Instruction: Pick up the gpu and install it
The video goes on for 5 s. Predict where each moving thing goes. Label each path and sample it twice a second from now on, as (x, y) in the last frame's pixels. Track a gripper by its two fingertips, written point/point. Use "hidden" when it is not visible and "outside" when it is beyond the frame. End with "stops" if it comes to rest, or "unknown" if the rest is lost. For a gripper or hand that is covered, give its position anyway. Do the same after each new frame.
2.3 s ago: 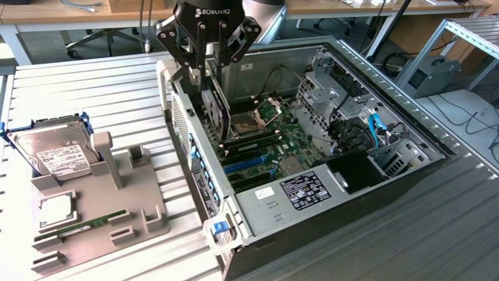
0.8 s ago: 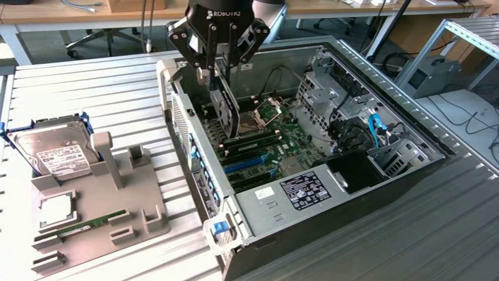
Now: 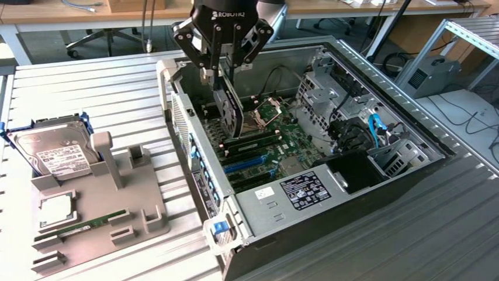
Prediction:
graphics card with black fan: (227, 101) (230, 101) (237, 99) (248, 98) (258, 96) (265, 95) (269, 93) (272, 92) (276, 91) (280, 91) (284, 90)
gripper: (228, 85)/(217, 87) (232, 85)/(221, 87) (235, 85)/(224, 86) (244, 84)/(234, 85) (254, 83)/(244, 84) (264, 81)/(255, 83) (268, 81)/(259, 82) (272, 80)/(263, 82) (276, 80)/(267, 81) (280, 79)/(271, 80) (284, 78)/(275, 80)

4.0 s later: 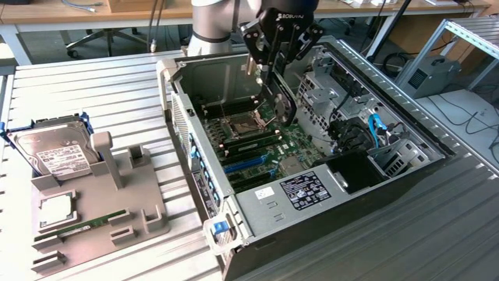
graphics card with black fan: (276, 91) (280, 91) (284, 90) (288, 89) (289, 88) (289, 87) (290, 86) (293, 86) (295, 85) (297, 84) (299, 84)
gripper: (276, 80)/(267, 81) (280, 79)/(271, 80) (284, 78)/(275, 80) (288, 78)/(280, 79) (291, 77)/(282, 78) (291, 76)/(282, 78) (291, 76)/(283, 77) (296, 75)/(288, 76) (300, 74)/(292, 75) stops

